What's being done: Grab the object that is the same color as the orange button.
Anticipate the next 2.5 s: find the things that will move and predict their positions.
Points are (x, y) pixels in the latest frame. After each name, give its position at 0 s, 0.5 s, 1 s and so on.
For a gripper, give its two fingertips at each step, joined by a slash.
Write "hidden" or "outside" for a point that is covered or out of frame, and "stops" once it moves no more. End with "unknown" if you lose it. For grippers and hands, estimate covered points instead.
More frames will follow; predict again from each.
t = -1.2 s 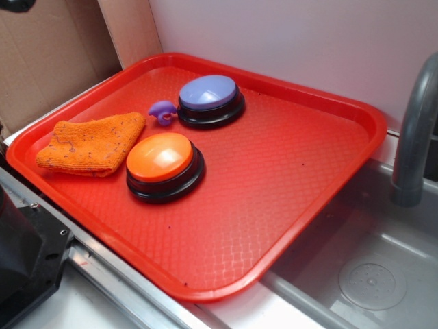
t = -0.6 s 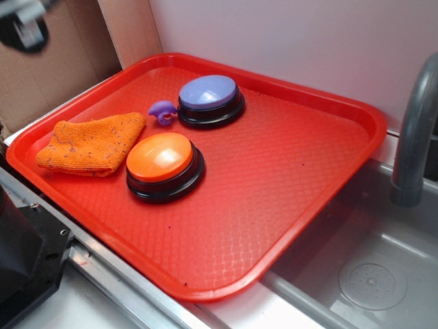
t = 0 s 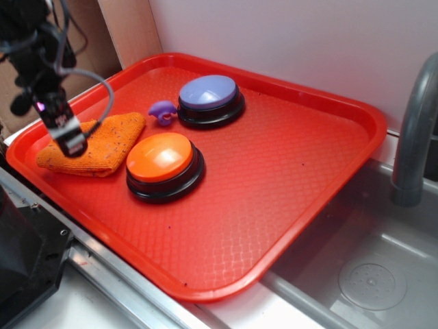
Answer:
robot's right gripper: (52, 108)/(73, 135) (62, 119)/(81, 148) (64, 130)/(83, 157) (68, 136)/(80, 155) (71, 138)/(79, 150) (75, 138)/(80, 145)

